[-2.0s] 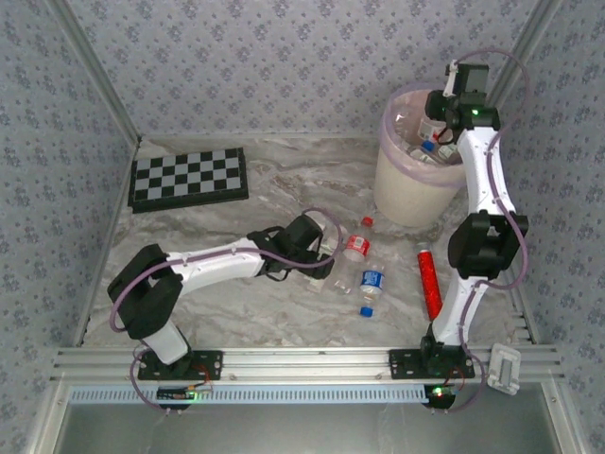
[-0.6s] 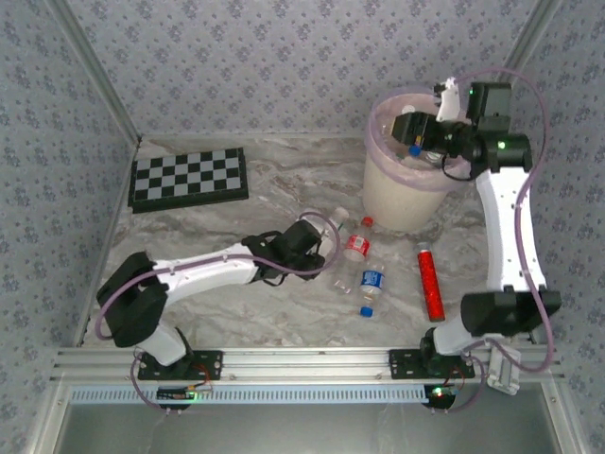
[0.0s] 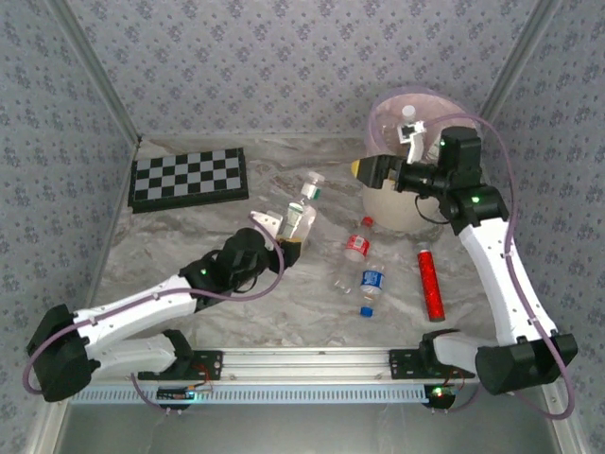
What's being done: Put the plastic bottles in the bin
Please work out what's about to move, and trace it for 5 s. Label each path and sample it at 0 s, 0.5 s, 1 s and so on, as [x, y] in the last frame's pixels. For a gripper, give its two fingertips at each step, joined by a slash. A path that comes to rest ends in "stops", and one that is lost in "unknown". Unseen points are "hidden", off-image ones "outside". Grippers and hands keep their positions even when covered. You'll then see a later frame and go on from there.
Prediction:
cream bin with pink liner: [414, 159] [414, 159] [414, 159] [414, 159] [414, 159] [411, 159] [406, 159] [402, 161] [393, 167] stops
clear bottle with green neck band: [300, 214] [301, 211] [302, 207] [351, 156] [418, 113] [436, 115] [426, 127] [420, 133] [412, 137] stops
red-label cola bottle: [354, 255] [354, 255] [354, 255] [354, 255] [354, 255] [354, 255] [353, 256] [351, 258] [346, 269] [339, 268] [323, 254]
clear bottle with white cap: [408, 134] [408, 134] [408, 134] [408, 134] [408, 134] [401, 132] [389, 129] [383, 134] [371, 142] stops
robot's left gripper: [282, 230]/[299, 237] [286, 225]/[300, 232] [290, 228]/[302, 234] [282, 216]/[310, 229] [275, 228]/[306, 239] [275, 233]/[306, 243] [273, 235]/[304, 245] [282, 232]/[313, 242] [311, 236]/[342, 249] [328, 261]/[357, 278] [330, 281]/[356, 296]
robot's right gripper: [353, 167]/[374, 167] [326, 169]/[341, 169] [304, 179]/[313, 179] [315, 153]/[323, 152] [443, 67]/[460, 68] [436, 61]/[451, 61] [424, 97]/[437, 97] [418, 105]/[431, 105] [405, 113]/[425, 115] [413, 114]/[451, 121] [407, 125]/[443, 134]

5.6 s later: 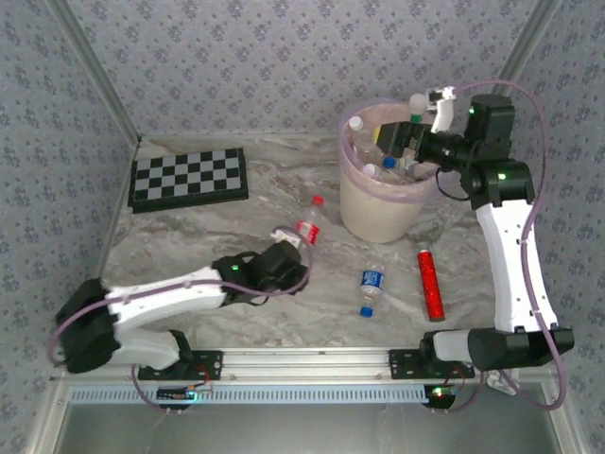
clear bottle with green neck band: [409, 139] [409, 139] [409, 139] [409, 139] [409, 139] [404, 141] [393, 139] stops
red-label cola bottle: [304, 237] [300, 219] [295, 196] [350, 156] [420, 112] [405, 132] [389, 143] [386, 148] stops
robot's left gripper: [289, 263]/[306, 269] [265, 231]/[282, 239] [282, 225]/[299, 234] [271, 212]/[305, 229] [265, 213]/[299, 223] [266, 217]/[300, 227] [265, 219]/[299, 228] [265, 219]/[298, 228] [266, 221]/[299, 230] [263, 225]/[296, 233] [313, 238]/[345, 247]
robot's right gripper: [375, 133]/[399, 134] [302, 164]/[318, 159] [292, 165]/[297, 164] [327, 112]/[333, 109] [446, 66]/[460, 65] [402, 95]/[413, 93] [370, 122]/[380, 120] [361, 124]/[389, 120] [391, 98]/[416, 96] [381, 122]/[387, 122] [390, 121]/[424, 126]

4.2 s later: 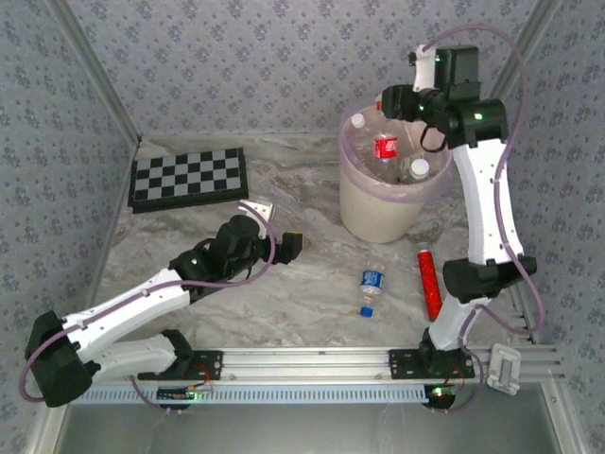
small blue-label bottle: [372, 287] [372, 287] [372, 287] [367, 286] [349, 277] [312, 227] [317, 198] [335, 187] [376, 161] [429, 126] [418, 144]
robot's left gripper: [266, 222]/[299, 230] [264, 226]/[297, 234] [327, 244]/[359, 254] [361, 271]/[388, 283] [357, 278]/[372, 285] [306, 218]/[323, 221] [312, 187]/[325, 190] [334, 190]/[344, 194] [331, 180]/[351, 188] [305, 185]/[328, 190] [300, 189]/[323, 193]
robot's right gripper: [388, 99]/[409, 98] [381, 125]/[388, 125] [400, 120]/[436, 127] [411, 135]/[446, 145] [408, 140]/[442, 149] [379, 158]/[399, 159] [333, 181]/[348, 179] [330, 173]/[342, 174] [361, 139]/[370, 141] [445, 89]/[459, 97] [422, 120]/[435, 132]

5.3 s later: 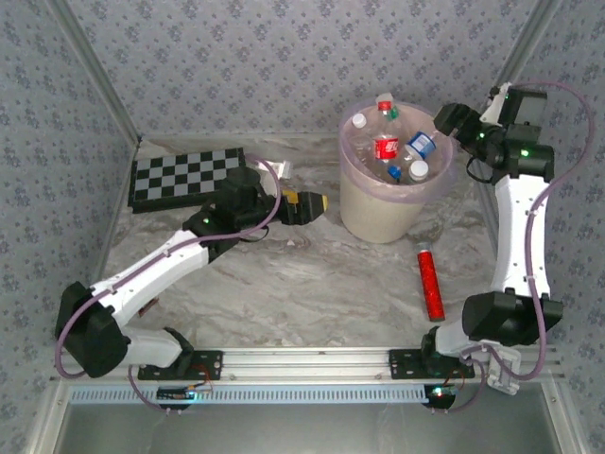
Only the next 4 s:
cream bin with pink liner: [391, 169] [391, 169] [391, 169] [391, 169] [362, 176] [322, 186] [292, 193] stops
clear bottle with green neck band: [395, 135] [396, 134] [396, 134] [396, 134] [365, 141] [322, 150] [290, 156] stops
red-label cola bottle: [386, 149] [381, 148] [383, 148] [383, 149] [352, 156] [310, 167] [280, 175] stops
small blue-label bottle: [415, 152] [410, 151] [408, 154] [408, 154] [378, 160] [337, 169] [306, 175] stops
clear bottle with white cap: [365, 142] [365, 142] [365, 142] [365, 142] [333, 151] [290, 163] [258, 172] stops
robot's left gripper: [303, 193]/[326, 196] [303, 195]/[327, 197] [302, 194]/[326, 196] [285, 191]/[311, 189] [208, 197]/[237, 185] [158, 237]/[189, 219] [161, 229]/[195, 219] [165, 220]/[198, 215] [161, 219]/[194, 213]
robot's right gripper: [440, 118]/[464, 134] [412, 129]/[426, 136] [440, 116]/[472, 130] [430, 136]/[460, 151] [373, 145]/[398, 154] [351, 146]/[379, 153] [405, 211]/[438, 215] [408, 199]/[442, 201] [409, 221]/[442, 223]

